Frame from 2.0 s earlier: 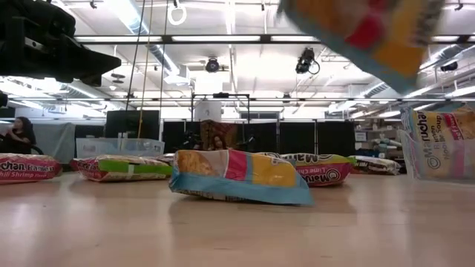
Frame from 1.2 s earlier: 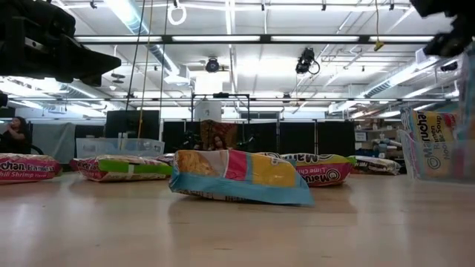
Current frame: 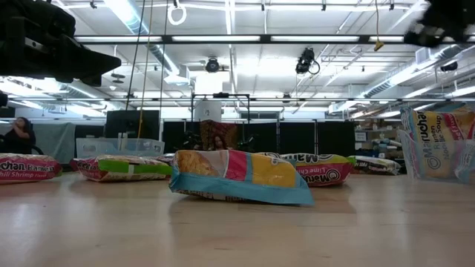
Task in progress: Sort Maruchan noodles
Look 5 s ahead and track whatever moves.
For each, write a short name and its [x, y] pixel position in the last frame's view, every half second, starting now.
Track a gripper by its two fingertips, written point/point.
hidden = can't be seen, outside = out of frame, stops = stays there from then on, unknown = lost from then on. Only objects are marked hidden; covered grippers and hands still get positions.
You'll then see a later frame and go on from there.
blue and yellow ramen packet: [239, 177] [239, 177] [239, 177] [235, 177] [228, 183] [256, 154] [414, 28] [455, 48] [460, 103] [463, 130] [460, 132]
pink and green lime chili shrimp ramen packet: [303, 170] [303, 170] [303, 170] [304, 170] [324, 171] stops
robot's right gripper: outside/[464, 37] [321, 18]/[317, 32] [256, 128]/[260, 138] [241, 160]/[243, 169] [254, 176]/[251, 186] [267, 108]/[267, 109] outside [460, 8]/[460, 8] outside [470, 54]/[453, 65] outside/[302, 14]

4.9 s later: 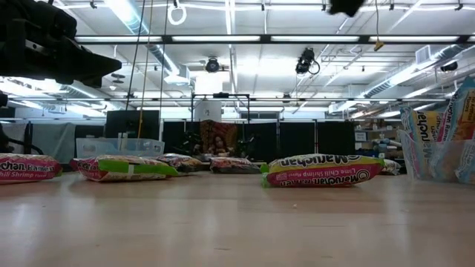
black and white noodle packet: [174, 163] [174, 163] [174, 163] [173, 163] [172, 163] [168, 163] [150, 161] [158, 145] [132, 104] [124, 114] [118, 130]
robot's left gripper: [120, 66]/[119, 65] [122, 38]/[121, 35] [156, 52]/[156, 51] [210, 108]/[211, 107] [203, 141]/[211, 145] [191, 160]/[201, 168] [181, 171]/[186, 176] [172, 132]/[172, 132] [139, 66]/[139, 66] [130, 92]/[130, 92] [119, 111]/[119, 111]
robot's right gripper: outside/[329, 14] outside/[256, 16] outside/[259, 11] outside outside outside/[321, 0] outside/[322, 1] outside outside outside outside

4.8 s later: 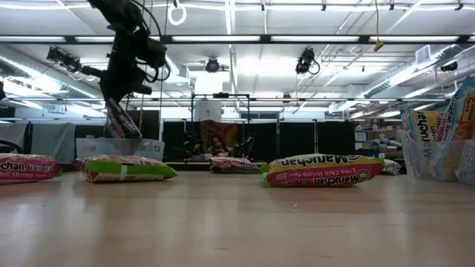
black and white noodle packet: [123, 128] [111, 133] [110, 136] [112, 138] [112, 143] [109, 145] [104, 146] stops
black and white noodle packet: [235, 165] [235, 165] [235, 165] [235, 165] [235, 165] [235, 165] [235, 165] [234, 165] [229, 165] [224, 165] [217, 165]
robot's left gripper: [111, 111]/[111, 112] [119, 112]/[120, 112] [115, 118]/[116, 118] [116, 122]/[116, 122] [109, 130]/[110, 130] [100, 127]/[103, 130] [102, 111]/[108, 115] [213, 95]/[220, 92] [239, 146]/[249, 146] [233, 165]/[240, 171] [210, 168]/[211, 168]
robot's right gripper: outside outside/[318, 4] outside/[318, 4] outside/[318, 4] outside/[318, 4] outside/[318, 3] outside outside/[322, 1] outside/[326, 1] outside/[325, 2] outside

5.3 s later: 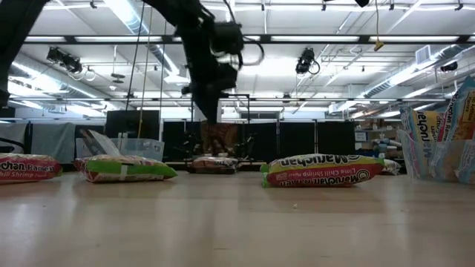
black and white noodle packet: [214, 165] [214, 165] [214, 165] [213, 157] [200, 117] [124, 114] [144, 138] [133, 143] [127, 143] [126, 145] [125, 147]
robot's left gripper: [214, 123]/[214, 123] [209, 138]/[210, 139] [207, 162]/[208, 168] [207, 165]/[207, 165] [193, 100]/[193, 100] [135, 94]/[135, 94] [153, 120]/[153, 120] [123, 129]/[124, 129] [116, 129]/[117, 129] [107, 128]/[111, 130] [122, 94]/[123, 94]
robot's right gripper: outside outside outside/[318, 5] outside/[314, 4] outside/[313, 3] outside outside/[315, 1] outside/[314, 3] outside/[312, 3] [309, 0]/[311, 11] [318, 15]/[319, 24]

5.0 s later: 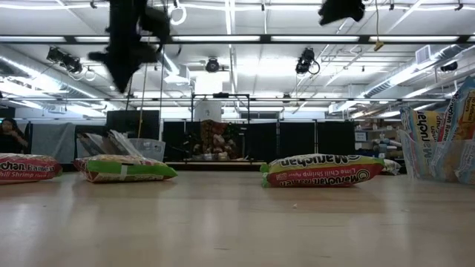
black, white and orange noodle packet: [374, 165] [374, 165] [374, 165] [270, 165] [261, 166] [256, 166] [256, 166] [256, 166] [254, 166] [251, 165] [249, 165]
robot's left gripper: [122, 94]/[123, 94] [199, 48]/[204, 45] [184, 22]/[187, 15] [173, 37]/[177, 32] [219, 70]/[228, 59] [272, 105]/[283, 98] [264, 147]/[273, 146] [272, 150]/[281, 157] [268, 152]/[281, 164] [256, 147]/[265, 160] [253, 162]/[258, 166]
robot's right gripper: [318, 15]/[319, 24] [341, 113]/[351, 114] [355, 161]/[368, 159] [272, 123]/[281, 129] [277, 64]/[284, 72] [344, 67]/[352, 72] [355, 54]/[362, 60] [354, 57]/[361, 63] [353, 57]/[360, 64] [349, 59]/[356, 64] [345, 63]/[352, 68]

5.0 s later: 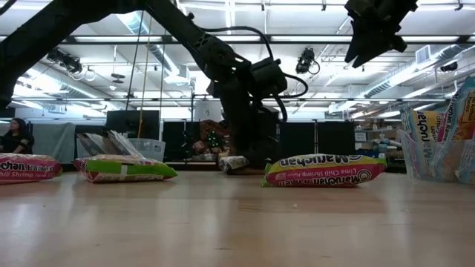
black and white noodle packet: [125, 147] [125, 147] [124, 147] [121, 147] [113, 147] [113, 148] [105, 146] stops
black, white and orange noodle packet: [249, 165] [186, 113] [143, 90] [149, 132] [145, 134] [151, 123] [142, 140] [142, 144] stops
robot's left gripper: [253, 162]/[258, 166] [232, 99]/[233, 99] [159, 72]/[160, 71] [165, 116]/[165, 116] [147, 116]/[148, 115] [153, 108]/[153, 107] [151, 120]/[154, 118] [158, 114]/[160, 113] [166, 104]/[177, 101] [156, 125]/[168, 128] [159, 131]/[160, 131]
robot's right gripper: [345, 63]/[352, 68] [344, 59]/[351, 64] [337, 54]/[344, 60] [336, 49]/[342, 57] [335, 49]/[342, 57] [335, 51]/[342, 58] [331, 56]/[338, 64] [327, 62]/[334, 69] [325, 70]/[332, 76] [330, 74]/[335, 80] [331, 74]/[336, 80]

